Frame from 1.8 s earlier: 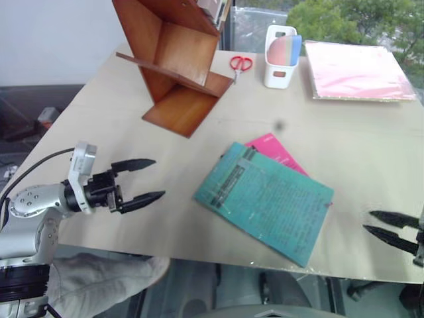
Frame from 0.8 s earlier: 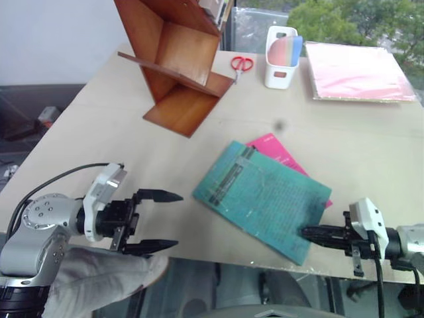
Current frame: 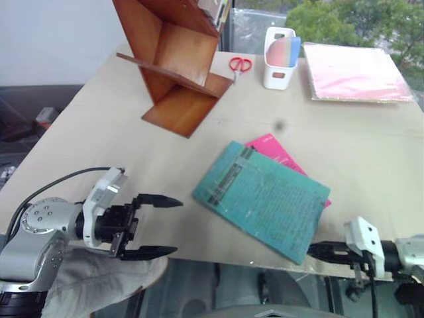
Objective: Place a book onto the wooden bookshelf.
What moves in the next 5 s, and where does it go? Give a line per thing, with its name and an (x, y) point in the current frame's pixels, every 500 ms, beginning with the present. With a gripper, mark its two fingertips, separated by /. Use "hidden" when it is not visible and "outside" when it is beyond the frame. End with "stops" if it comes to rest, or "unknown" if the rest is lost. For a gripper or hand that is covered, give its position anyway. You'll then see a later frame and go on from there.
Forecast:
teal book: (263, 199) (247, 191) (240, 187) (240, 187) (240, 187) (235, 187) (233, 188) (234, 189) (238, 187) (242, 180) (252, 169)
wooden bookshelf: (177, 62) (177, 62) (177, 62) (178, 62) (180, 62) (172, 67) (169, 67) (169, 63) (176, 61) (177, 62) (184, 65)
left gripper: (184, 204)/(178, 249) (183, 207)/(177, 251) (182, 210)/(179, 252) (187, 206)/(187, 228) (195, 198)/(194, 201) (167, 197)/(165, 201) (161, 170)/(165, 175) (170, 126)/(184, 132) (165, 145)/(178, 164) (167, 155)/(180, 183) (171, 155)/(183, 180)
right gripper: (308, 247)/(307, 252) (303, 231)/(302, 235) (307, 220)/(307, 224) (306, 194)/(303, 210) (299, 176)/(295, 208) (297, 173)/(294, 218) (293, 163)/(287, 208) (287, 149)/(276, 186) (266, 157)/(261, 180) (258, 168)/(258, 172) (277, 156)/(277, 162)

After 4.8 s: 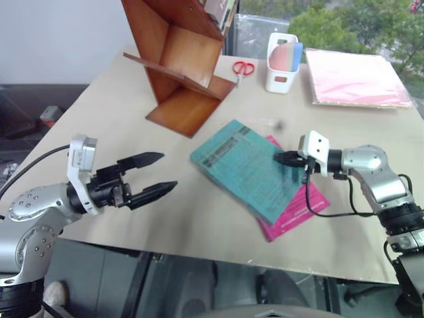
teal book: (250, 170) (252, 169) (252, 170) (253, 170) (256, 171) (260, 171) (261, 170) (238, 155) (248, 96) (269, 69) (263, 55)
wooden bookshelf: (183, 64) (183, 63) (180, 62) (180, 61) (184, 61) (189, 62) (192, 66) (185, 63) (185, 61) (184, 56) (187, 51)
left gripper: (164, 154)/(178, 182) (184, 160)/(192, 179) (206, 168)/(206, 177) (220, 169)/(214, 179) (227, 168)/(219, 182) (234, 166)/(225, 185) (234, 167)/(228, 179) (213, 156)/(209, 166) (216, 99)/(213, 111) (221, 59)/(227, 76) (217, 41)/(224, 59)
right gripper: (274, 156)/(274, 158) (284, 159)/(282, 174) (297, 162)/(291, 195) (303, 164)/(296, 203) (307, 165)/(299, 204) (309, 166)/(301, 205) (305, 163)/(296, 205) (299, 160)/(289, 199) (300, 143)/(287, 179) (307, 130)/(291, 162) (310, 114)/(292, 144)

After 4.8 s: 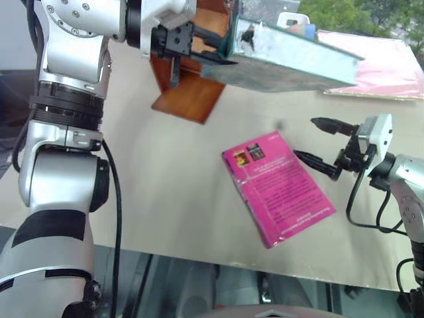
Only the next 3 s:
teal book: (278, 57) (239, 51) (200, 45) (187, 46) (178, 46) (174, 45) (174, 45)
left gripper: (229, 43)/(238, 63) (198, 37)/(203, 54) (168, 30)/(167, 45) (171, 36)/(168, 49) (175, 40)/(172, 63) (184, 67)/(190, 97) (199, 110)/(221, 140)
right gripper: (310, 120)/(292, 150) (311, 106)/(291, 136) (311, 93)/(290, 121) (305, 80)/(283, 110) (301, 80)/(279, 111) (299, 99)/(279, 128) (297, 126)/(280, 153)

